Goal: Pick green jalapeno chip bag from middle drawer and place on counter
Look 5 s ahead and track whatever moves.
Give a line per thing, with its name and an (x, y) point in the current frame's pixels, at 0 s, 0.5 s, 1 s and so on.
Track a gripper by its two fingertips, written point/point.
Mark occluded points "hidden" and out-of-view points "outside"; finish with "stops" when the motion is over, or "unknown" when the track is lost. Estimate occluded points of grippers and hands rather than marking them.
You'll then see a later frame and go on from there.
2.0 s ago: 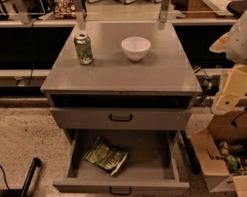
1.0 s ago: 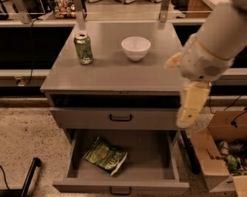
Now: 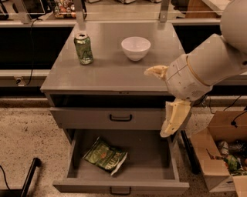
robot gripper with tan fingers: (145, 73)/(162, 136) (139, 75)/(156, 137) (129, 84)/(148, 142) (118, 95)/(139, 148) (107, 106)/(130, 154) (103, 115)/(130, 159) (105, 130)/(134, 168) (111, 126)/(140, 163) (113, 131)/(144, 164) (114, 137)/(144, 165) (113, 145)/(145, 168)

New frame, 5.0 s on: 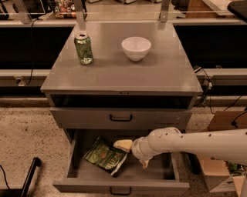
green jalapeno chip bag: (106, 156) (106, 156) (106, 156) (106, 156) (106, 156) (106, 156) (105, 156) (105, 157) (107, 158) (110, 161) (106, 159)
robot gripper with tan fingers: (113, 145)/(145, 168) (112, 149)/(142, 168) (112, 150)/(136, 166) (113, 151)/(131, 164) (114, 153)/(128, 164) (116, 156)/(125, 163) (118, 159)/(122, 162) (118, 159)/(122, 162) (116, 156)/(119, 159) (111, 151)/(114, 154) (106, 145)/(110, 149)

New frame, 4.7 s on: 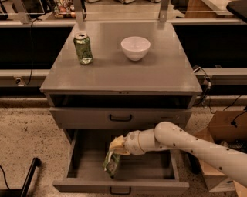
green jalapeno chip bag: (112, 162) (103, 157) (100, 145) (100, 130) (98, 110) (96, 91) (97, 76) (96, 59) (95, 48) (95, 45) (102, 48)
robot gripper with tan fingers: (110, 149)/(113, 152) (104, 144)/(108, 147) (101, 128)/(104, 132) (98, 108)/(102, 112) (95, 84)/(99, 88) (93, 62)/(96, 66) (94, 45)/(97, 50) (94, 30)/(98, 34) (95, 22)/(99, 27) (98, 16)/(102, 21) (108, 23)/(112, 28)

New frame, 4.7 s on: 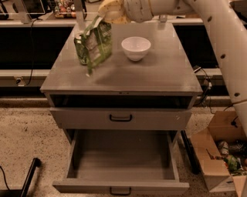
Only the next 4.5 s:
green jalapeno chip bag: (95, 44) (105, 51) (115, 57) (125, 63) (135, 66) (140, 66) (140, 68) (138, 68) (139, 69) (143, 70)
robot gripper with tan fingers: (98, 14)/(103, 20) (112, 28)/(116, 33) (126, 41)/(130, 46) (142, 51)/(145, 56) (156, 55)/(159, 60) (160, 55)/(164, 60) (161, 58)/(165, 62) (160, 61)/(164, 65) (155, 56)/(169, 70) (149, 48)/(176, 76)

